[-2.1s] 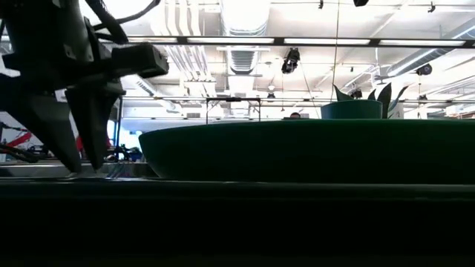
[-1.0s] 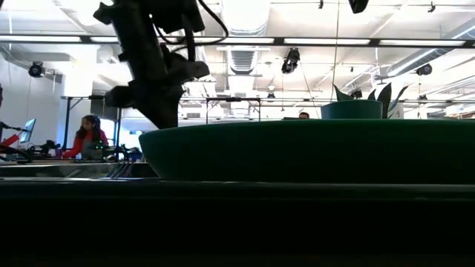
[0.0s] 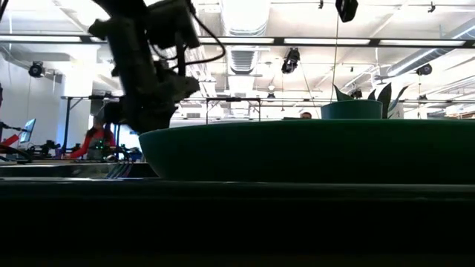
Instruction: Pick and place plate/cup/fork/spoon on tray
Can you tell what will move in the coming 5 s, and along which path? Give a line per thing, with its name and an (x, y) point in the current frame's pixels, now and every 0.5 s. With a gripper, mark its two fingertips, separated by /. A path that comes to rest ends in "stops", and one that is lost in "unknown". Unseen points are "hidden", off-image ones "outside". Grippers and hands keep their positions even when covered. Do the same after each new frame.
green plate: (347, 151) (347, 151) (339, 152) (330, 152) stops
dark metal tray: (286, 211) (286, 211) (283, 208) (280, 204) stops
robot's left gripper: (165, 155)/(165, 155) (157, 170)/(157, 170) (152, 174)/(152, 174) (179, 134)/(179, 134) (160, 113)/(160, 113) (151, 116)/(151, 116) (150, 115)/(150, 115) (151, 112)/(151, 112) (151, 111)/(151, 111) (152, 110)/(152, 110) (206, 115)/(206, 115)
robot's right gripper: outside outside outside (325, 43)/(325, 43) (306, 111)/(306, 111) (285, 152)/(285, 152) (276, 163)/(276, 163) (283, 171)/(283, 171) (276, 176)/(277, 176) (254, 156)/(254, 156) (246, 61)/(246, 61)

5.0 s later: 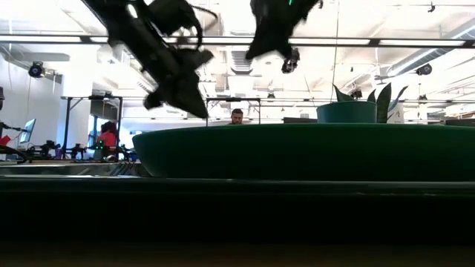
teal-handled utensil: hidden hidden hidden hidden hidden hidden hidden (207, 65) (174, 44) (137, 59) (141, 125)
robot's left gripper: (206, 115)/(206, 115) (264, 133)/(271, 129) (253, 147)/(263, 147) (253, 151)/(264, 149) (254, 172)/(265, 171) (254, 174)/(260, 174) (257, 168)/(258, 168) (213, 72)/(213, 72) (182, 49)/(182, 49) (159, 76)/(159, 76) (149, 138)/(149, 138)
robot's right gripper: (246, 61)/(246, 61) outside outside outside outside outside outside outside outside outside outside

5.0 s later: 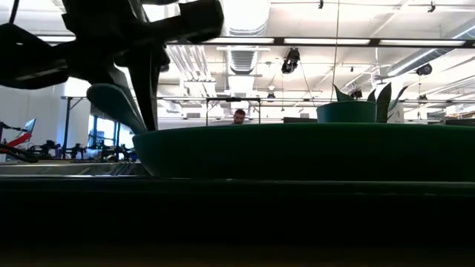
green plate: (327, 152) (272, 152) (272, 152) (275, 138) (287, 148) (292, 154) (292, 154) (292, 154) (283, 154) stops
teal-handled utensil: (141, 125) (99, 128) (106, 106) (102, 133) (96, 124) (92, 130) (83, 157) hidden hidden hidden hidden
robot's left gripper: (149, 138)/(149, 138) (115, 139)/(115, 139) (119, 118)/(119, 118) (116, 147)/(116, 147) (117, 146)/(117, 146) (113, 136)/(113, 136) (106, 170)/(106, 170) (92, 193)/(92, 193) (98, 189)/(111, 188) (166, 80)/(175, 76) (152, 59)/(158, 56)

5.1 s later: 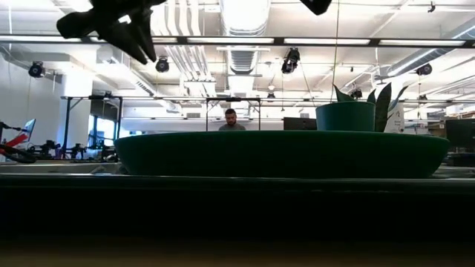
green plate: (283, 154) (283, 154) (283, 154) (283, 154) (283, 154) (283, 154) (283, 154) (285, 154) (303, 154) (303, 154) (307, 154)
teal cup: (345, 135) (345, 135) (345, 135) (345, 135) (345, 135) (345, 135) (345, 135) (346, 135) (355, 135) stops
dark metal tray: (273, 200) (273, 200) (273, 200) (273, 200) (273, 200) (273, 200) (273, 200) (275, 201) (286, 202) stops
robot's left gripper: (148, 62)/(154, 60) (144, 70)/(149, 70) (145, 79)/(149, 79) (139, 98)/(143, 99) (135, 143)/(139, 143) (143, 150)/(143, 150) (147, 150)/(147, 150) (139, 160)/(139, 160) (145, 163)/(145, 163) (149, 155)/(149, 155) (148, 166)/(148, 166)
robot's right gripper: outside (291, 10)/(291, 10) (335, 65)/(335, 65) (409, 71)/(409, 71) (397, 115)/(397, 115) (381, 126)/(381, 126) (378, 147)/(378, 147) (375, 141)/(375, 141) (381, 146)/(381, 146) (383, 148)/(383, 148) (400, 161)/(400, 161)

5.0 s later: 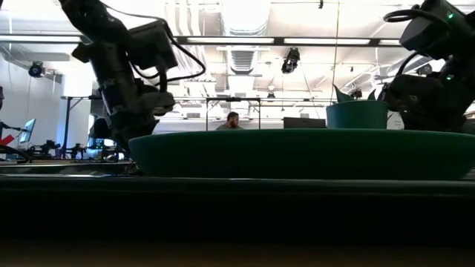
green plate: (307, 154) (305, 155) (257, 156) (247, 156) (247, 156) (249, 157) (254, 157) (258, 157) stops
teal cup: (357, 135) (349, 137) (323, 139) stops
dark metal tray: (289, 202) (286, 197) (255, 189) (249, 188) (249, 188) (249, 187) (250, 185) stops
robot's left gripper: (148, 166)/(148, 166) (148, 166)/(148, 166) (141, 168)/(141, 168) (144, 167)/(144, 167) (146, 166)/(146, 166) (156, 163)/(156, 163) (158, 163)/(158, 163) (177, 134)/(177, 134) (167, 135)/(167, 135) (157, 148)/(157, 148) (154, 159)/(154, 159)
robot's right gripper: (400, 161)/(400, 161) (389, 160)/(389, 161) (375, 156)/(376, 156) (356, 154)/(356, 154) (352, 173)/(353, 173) (342, 170)/(342, 170) (341, 167)/(341, 167) (335, 133)/(335, 133) (348, 128)/(348, 128) (344, 149)/(344, 149) (341, 150)/(341, 150)

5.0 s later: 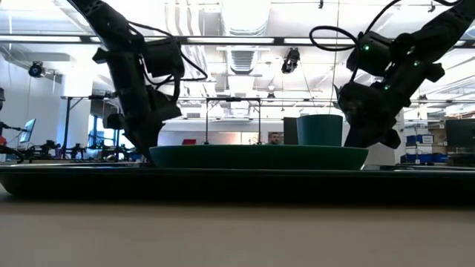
green plate: (258, 157) (258, 157) (258, 157) (258, 157) (263, 157) (258, 158) (258, 158) (258, 158) (259, 158) (265, 158) (271, 157)
teal cup: (320, 141) (320, 141) (314, 141) (308, 142) stops
robot's left gripper: (154, 159)/(154, 159) (150, 166)/(150, 166) (148, 168)/(148, 168) (149, 169)/(149, 169) (150, 169)/(150, 169) (149, 168)/(149, 168) (169, 132)/(169, 132) (162, 130)/(162, 130) stops
robot's right gripper: (341, 150)/(341, 150) (343, 167)/(343, 167) (332, 167)/(333, 168) (339, 165)/(339, 165) (339, 164)/(339, 165) (338, 161)/(338, 161) (324, 98)/(324, 99) (328, 86)/(328, 86) (322, 149)/(322, 149) (322, 157)/(322, 157) (338, 153)/(338, 153)

